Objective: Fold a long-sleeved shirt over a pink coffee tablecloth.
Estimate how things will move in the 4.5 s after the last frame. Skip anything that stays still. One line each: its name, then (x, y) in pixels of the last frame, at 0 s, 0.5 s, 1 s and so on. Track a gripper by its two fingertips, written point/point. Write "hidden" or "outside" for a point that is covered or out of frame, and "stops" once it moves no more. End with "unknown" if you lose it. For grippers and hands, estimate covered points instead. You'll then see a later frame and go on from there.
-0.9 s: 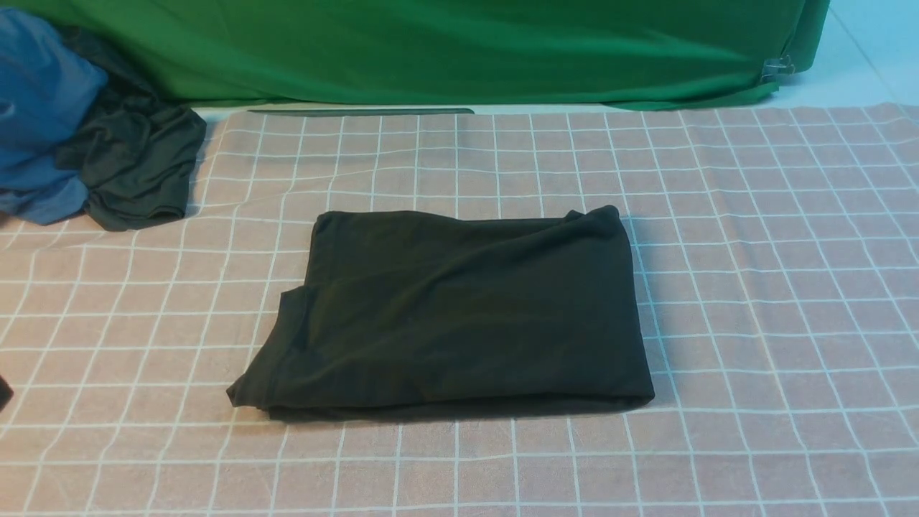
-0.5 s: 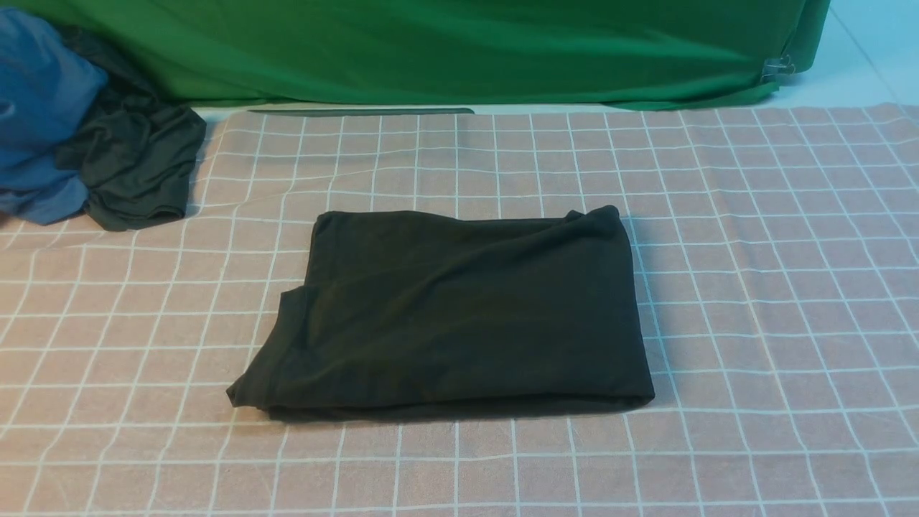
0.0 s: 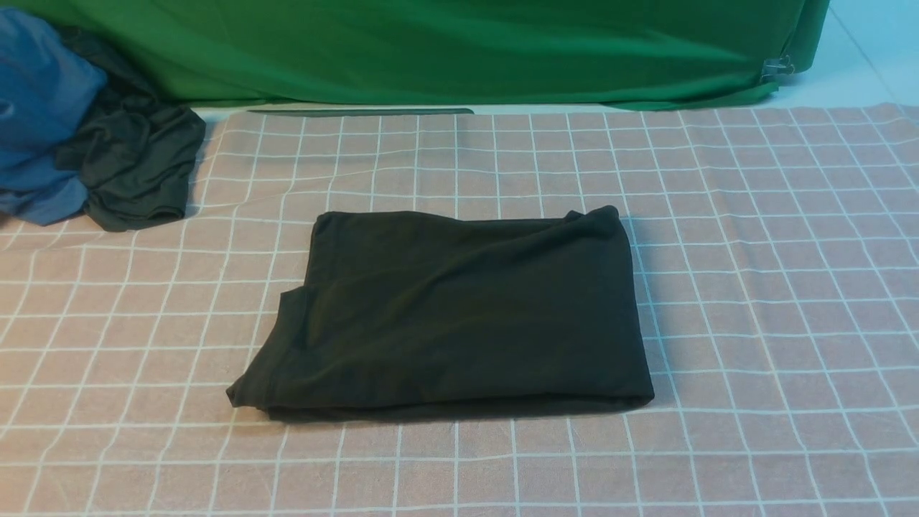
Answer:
robot's left gripper: outside (10, 385)/(14, 385) (48, 443)/(52, 442) stops

